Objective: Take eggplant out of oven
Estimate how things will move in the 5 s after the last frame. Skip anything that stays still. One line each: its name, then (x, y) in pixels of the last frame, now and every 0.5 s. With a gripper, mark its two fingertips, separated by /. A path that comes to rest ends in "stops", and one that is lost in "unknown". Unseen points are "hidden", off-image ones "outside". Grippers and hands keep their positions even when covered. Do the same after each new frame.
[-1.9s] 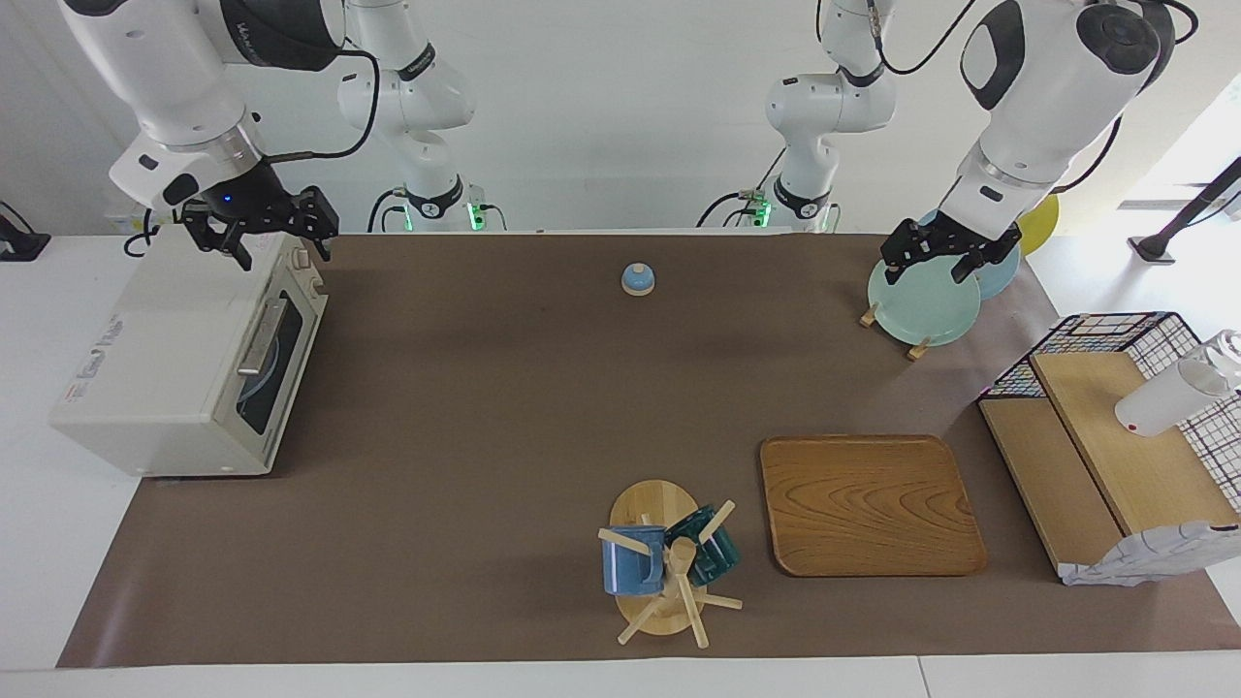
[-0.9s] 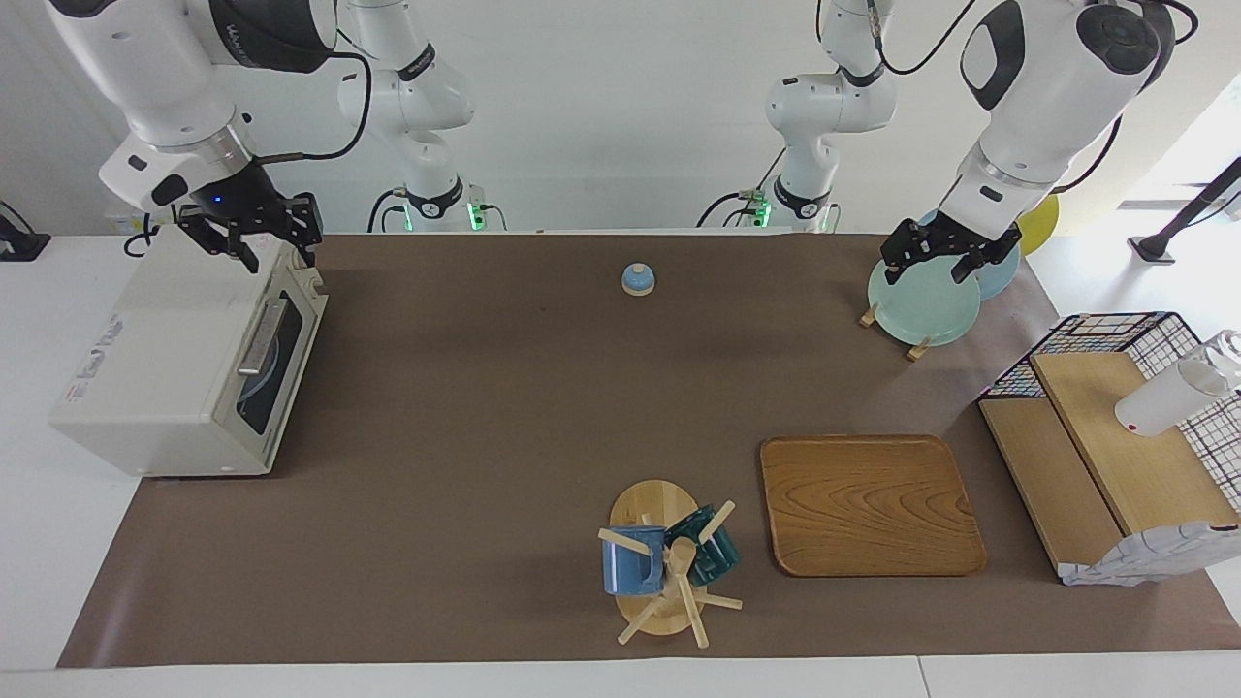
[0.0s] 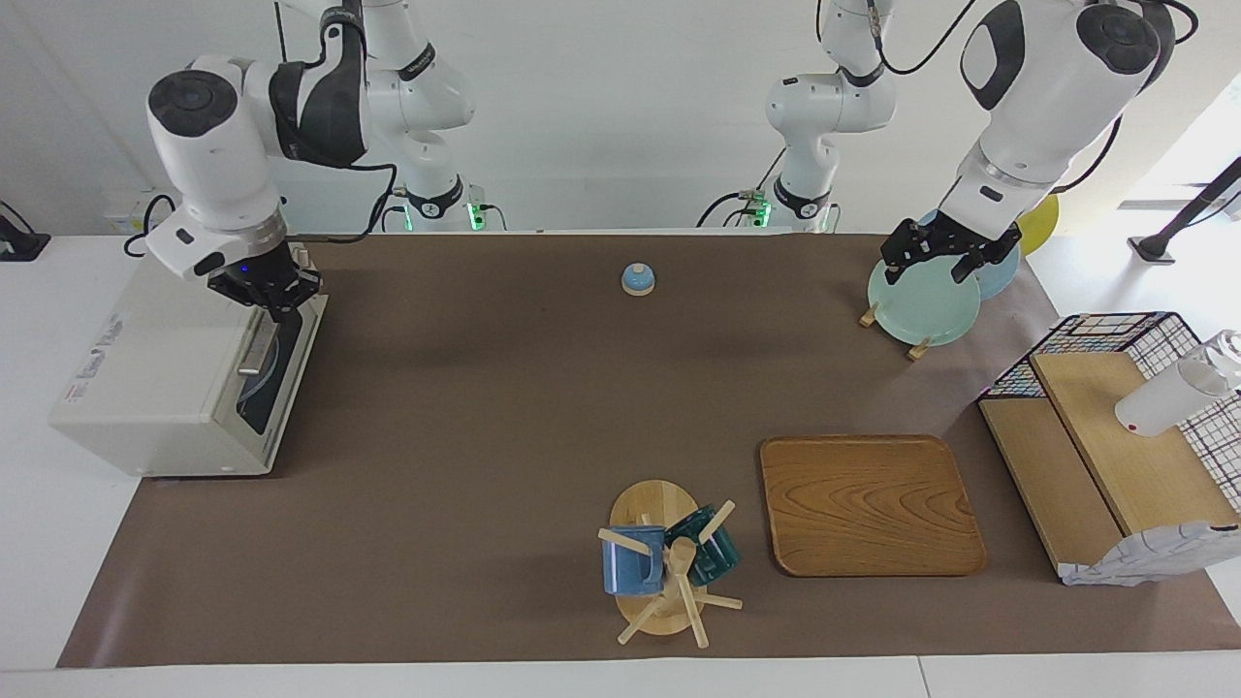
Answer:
toaster oven door: (275, 370) (275, 370) (275, 370) (276, 370) (279, 370) (307, 373) (332, 383) (341, 392) stops
dark purple eggplant: hidden hidden hidden hidden hidden (241, 370) (250, 370) (260, 370) stops
robot's right gripper: (278, 317)/(279, 317) (274, 338)/(275, 338) (268, 337)/(268, 337) (267, 337)/(268, 337) (285, 341)/(285, 341) (349, 362)/(350, 362) (384, 387)/(384, 387) (394, 398)/(395, 398) (407, 400)/(407, 399) (344, 367)/(390, 365) (322, 367)/(360, 365)

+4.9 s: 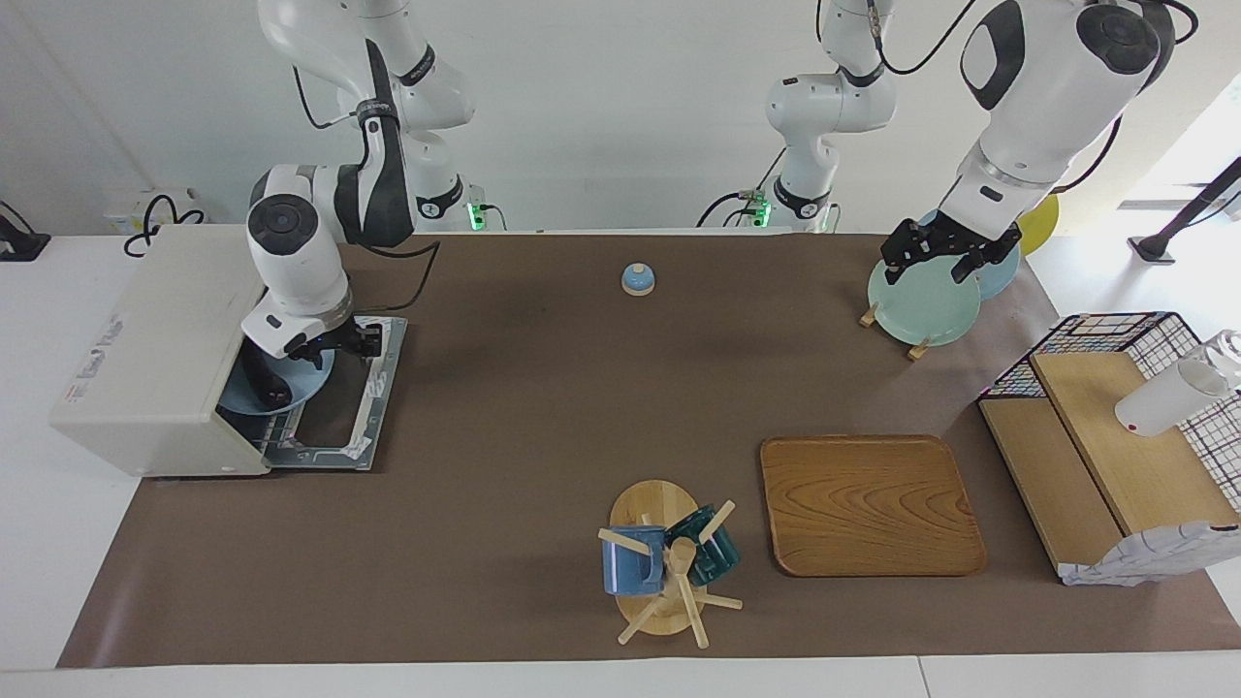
light blue plate: (275, 366) (295, 375) (363, 374) (502, 369) (601, 366) (632, 363) stops
dark purple eggplant: (264, 372) (283, 379) (349, 379) (482, 374) (582, 367) (625, 361) stops
robot's left gripper: (894, 279)/(956, 277) (894, 279)/(956, 277) (894, 279)/(956, 277) (894, 279)/(956, 277) (894, 279)/(956, 277) (894, 279)/(956, 277) (894, 279)/(956, 277) (892, 279)/(954, 277) (802, 293)/(864, 292) (656, 362)/(711, 363) (622, 378)/(673, 381)
robot's right gripper: (319, 365)/(364, 363) (336, 365)/(342, 365) (419, 363)/(420, 363) (559, 347)/(560, 347) (659, 365)/(660, 365) (677, 372)/(697, 374) (592, 364)/(626, 366) (471, 381)/(476, 382) (415, 392)/(419, 392) (396, 390)/(401, 390) (389, 387)/(394, 386)

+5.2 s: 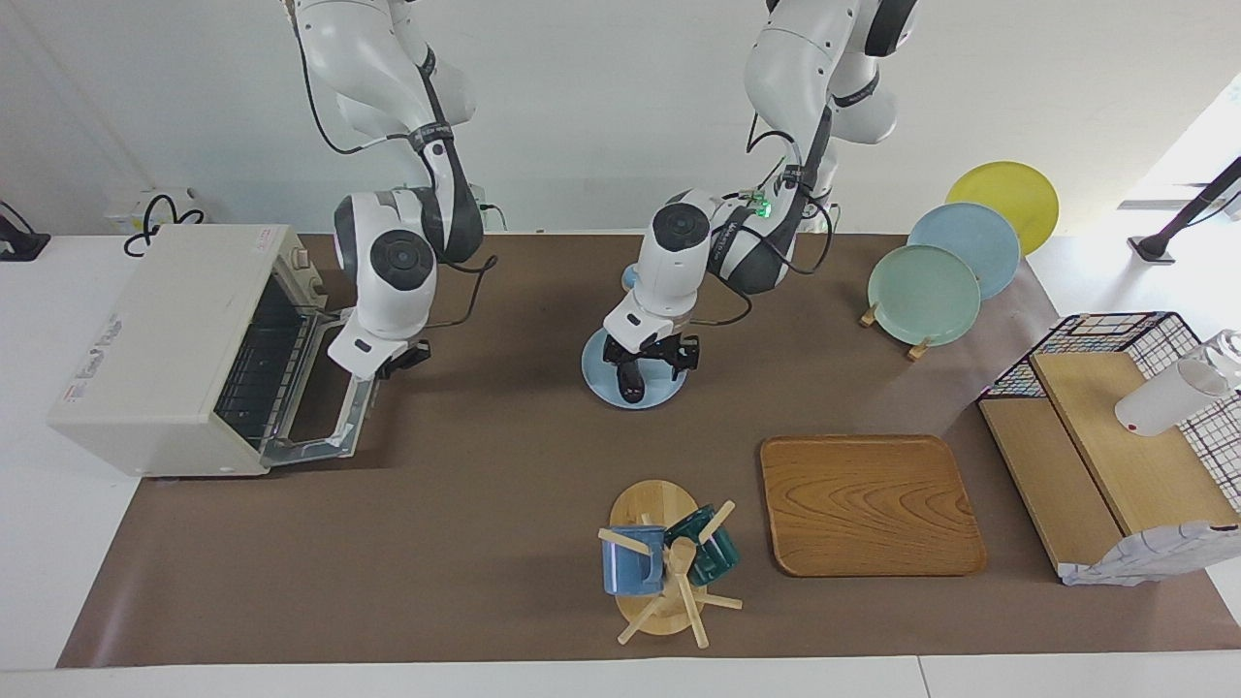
toaster oven door: (330, 382) (298, 375) (278, 370) stops
dark purple eggplant: (630, 361) (631, 363) (634, 365) (644, 366) (708, 390) (844, 453) (874, 500) stops
robot's left gripper: (619, 375)/(670, 379) (613, 370)/(662, 374) (619, 373)/(653, 375) (626, 373)/(643, 374) (678, 385)/(697, 385) (833, 455)/(852, 454) (859, 505)/(878, 504) (856, 490)/(906, 488) (910, 363)/(974, 359) (920, 258)/(982, 251) (912, 258)/(973, 251)
robot's right gripper: (375, 375)/(381, 374) (308, 343)/(315, 343) (267, 326)/(279, 326) (264, 288)/(293, 286) (258, 265)/(328, 256) (262, 274)/(331, 268) (256, 276)/(325, 270) (254, 274)/(324, 269) (248, 265)/(319, 260) stops

